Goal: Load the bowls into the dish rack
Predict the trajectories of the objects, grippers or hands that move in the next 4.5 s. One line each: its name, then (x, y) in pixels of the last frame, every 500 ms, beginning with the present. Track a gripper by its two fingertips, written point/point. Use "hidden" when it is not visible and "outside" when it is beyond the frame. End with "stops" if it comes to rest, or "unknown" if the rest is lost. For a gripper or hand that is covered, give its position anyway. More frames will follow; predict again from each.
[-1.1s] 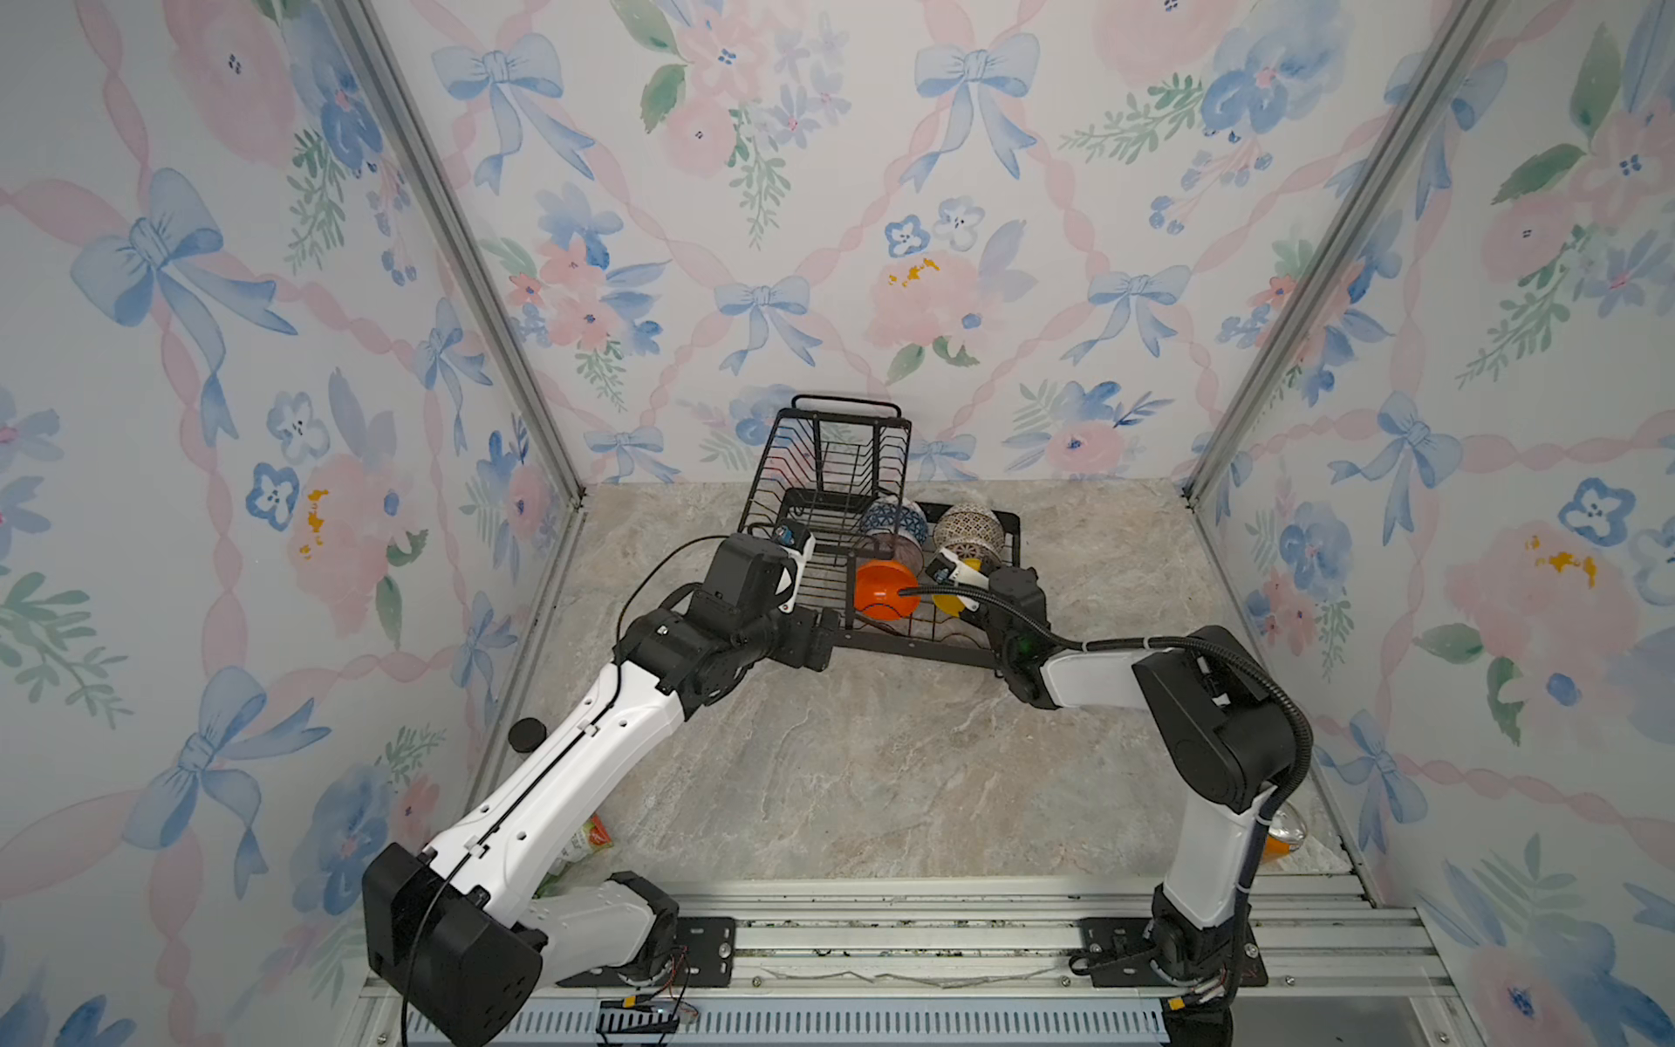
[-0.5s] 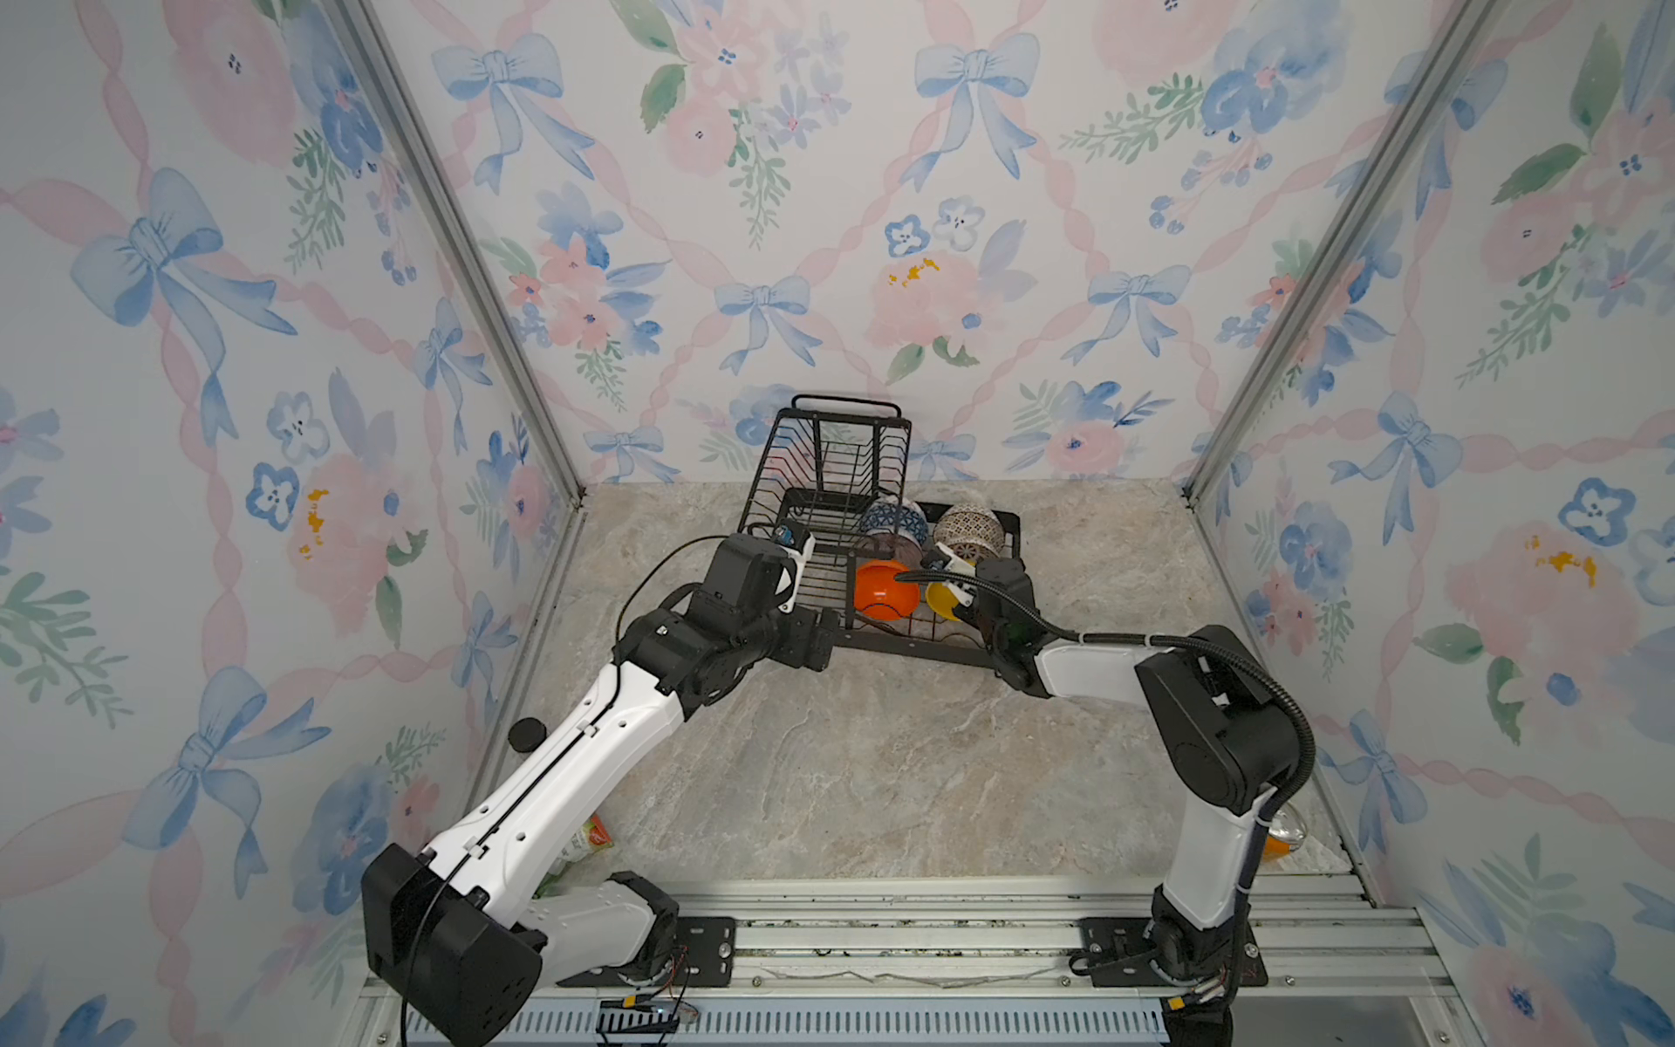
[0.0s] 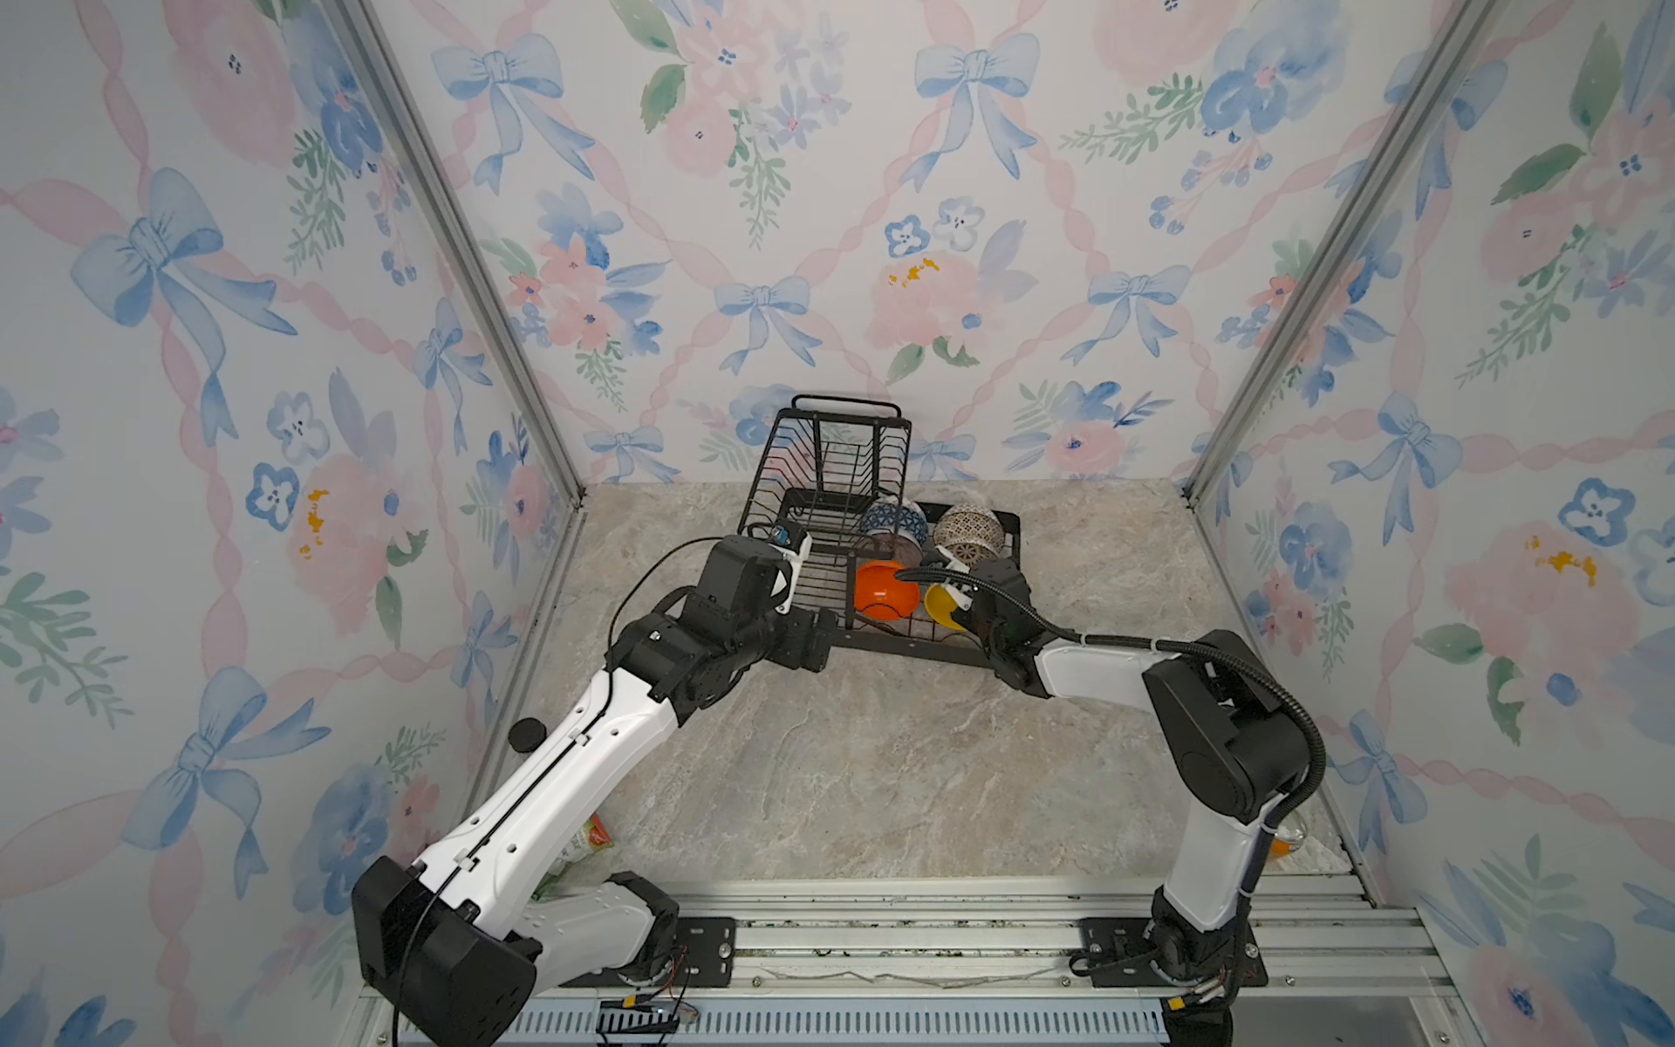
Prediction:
left gripper: (777, 597)/(832, 615) (775, 599)/(830, 618) (775, 599)/(830, 618) (775, 599)/(830, 618) (775, 599)/(830, 618) (775, 599)/(830, 618) (741, 618)/(803, 631) (707, 636)/(777, 644) (640, 656)/(721, 653) (629, 642)/(705, 633)
right gripper: (937, 589)/(950, 578) (940, 597)/(953, 586) (940, 599)/(953, 589) (940, 602)/(953, 592) (942, 607)/(955, 597) (947, 636)/(963, 597) (989, 618)/(1017, 575) (1031, 599)/(1070, 552) (1079, 628)/(1138, 615) (1077, 637)/(1142, 629)

